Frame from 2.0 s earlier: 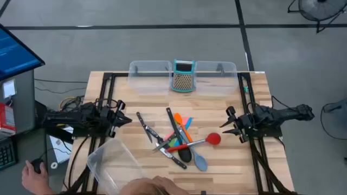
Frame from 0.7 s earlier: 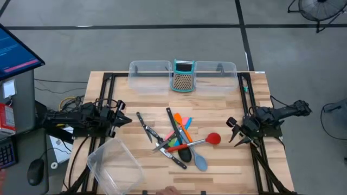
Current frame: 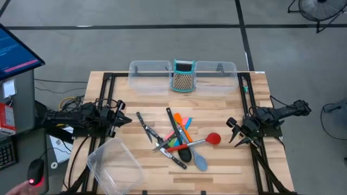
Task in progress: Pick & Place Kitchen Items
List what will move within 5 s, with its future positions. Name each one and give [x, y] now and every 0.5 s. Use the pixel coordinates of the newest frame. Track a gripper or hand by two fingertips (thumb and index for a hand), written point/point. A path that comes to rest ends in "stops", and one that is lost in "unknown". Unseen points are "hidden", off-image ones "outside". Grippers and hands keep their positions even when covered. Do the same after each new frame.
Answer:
hand on the left: [42, 182]/[28, 181] [42, 181]/[28, 181] [43, 180]/[27, 180] [40, 183]/[26, 179] [36, 188]/[25, 179] [37, 187]/[25, 178] [39, 186]/[25, 178] [39, 185]/[25, 178] [39, 186]/[25, 177] [35, 188]/[25, 177] [34, 189]/[25, 177]
robot's right gripper: [234, 147]/[230, 143] [234, 147]/[230, 143] [230, 135]/[227, 130] [257, 120]/[255, 114] [248, 102]/[246, 97] [205, 103]/[207, 98] [180, 117]/[183, 107] [169, 140]/[169, 130] [179, 146]/[177, 137] [176, 154]/[175, 145] [177, 152]/[175, 144]

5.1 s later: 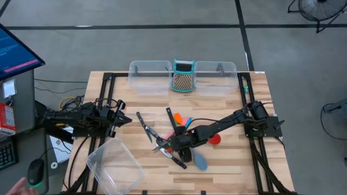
red spoon with metal shaft: [196, 143] [196, 143] [196, 143] [195, 140] [190, 134] [168, 85] [150, 63] [142, 63] [143, 66] [146, 69] [147, 72]
robot's right gripper: [176, 151]/[175, 144] [177, 151]/[176, 144] [177, 154]/[176, 146] [178, 150]/[178, 148] [170, 133]/[170, 130] [159, 73]/[161, 69] [141, 49]/[142, 46] [133, 59]/[134, 57] [136, 57]/[136, 54] [140, 61]/[141, 58] [139, 63]/[141, 59]

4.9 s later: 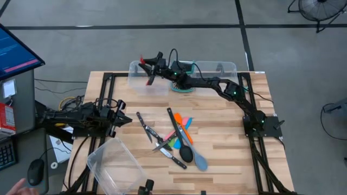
red spoon with metal shaft: [146, 72] [149, 75] [157, 84] stops
robot's left gripper: [133, 121]/[133, 121] [132, 120]/[132, 121] [132, 120]/[132, 120] [132, 120]/[132, 120] [132, 120]/[132, 120] [134, 121]/[134, 121] [135, 122]/[135, 122] [136, 122]/[136, 122] [136, 122]/[136, 122] [129, 119]/[129, 119] [126, 117]/[126, 117]
robot's right gripper: [139, 63]/[140, 59] [139, 62]/[140, 59] [149, 60]/[154, 51] [181, 100]/[186, 92] [183, 133]/[188, 125] [167, 135]/[167, 126] [155, 127]/[156, 119] [150, 129]/[152, 121] [149, 126]/[152, 118] stops

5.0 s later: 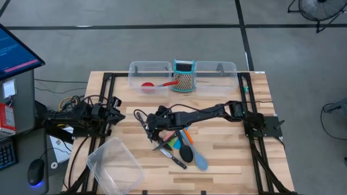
black-handled knife with dark blade: [158, 138] [158, 138] [158, 138] [157, 138] [153, 140] [151, 141] [150, 141] [151, 135] [155, 130] [156, 129] [156, 127]
slim black-handled knife: [144, 127] [144, 127] [144, 127] [142, 128] [133, 134] [127, 137] stops
robot's left gripper: [126, 117]/[126, 117] [134, 122]/[134, 122] [136, 124]/[136, 124] stops
robot's right gripper: [148, 126]/[152, 118] [148, 126]/[152, 118] [150, 129]/[153, 121] [150, 130]/[154, 122] [152, 135]/[155, 126] [143, 136]/[146, 128] [145, 139]/[148, 131] [150, 133]/[153, 124] [148, 125]/[151, 117] [149, 126]/[153, 119] [150, 124]/[152, 121]

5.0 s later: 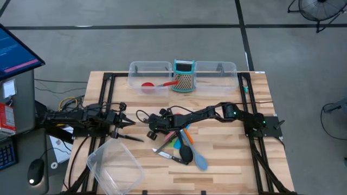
black-handled knife with dark blade: [156, 127] [152, 117] [146, 105] [149, 97] [175, 79] [202, 62] [210, 67] [213, 75] [213, 77] [217, 79] [217, 80]
robot's right gripper: [150, 124]/[152, 121] [143, 113]/[145, 111] [138, 99]/[139, 96] [145, 102]/[144, 97] [149, 88]/[149, 83] [194, 55]/[196, 52] [205, 62]/[207, 60] [203, 73]/[205, 71] [205, 74]/[207, 73] [210, 76]/[212, 74] [210, 76]/[213, 73]

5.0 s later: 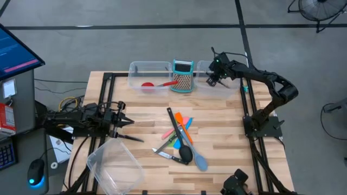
gray-blue spoon: [194, 152] [194, 152] [194, 152] [194, 152] [194, 151] [198, 147] [198, 147] [198, 147] [198, 146] [198, 142] [199, 139]
robot's right gripper: [210, 76]/[213, 73] [208, 68]/[213, 62] [198, 92]/[202, 87] [184, 133]/[190, 127] [182, 140]/[188, 133] [188, 137]/[189, 135] [188, 127]/[188, 127] [189, 140]/[191, 138] [190, 144]/[195, 138] [194, 140]/[195, 139] [192, 135]/[193, 134]

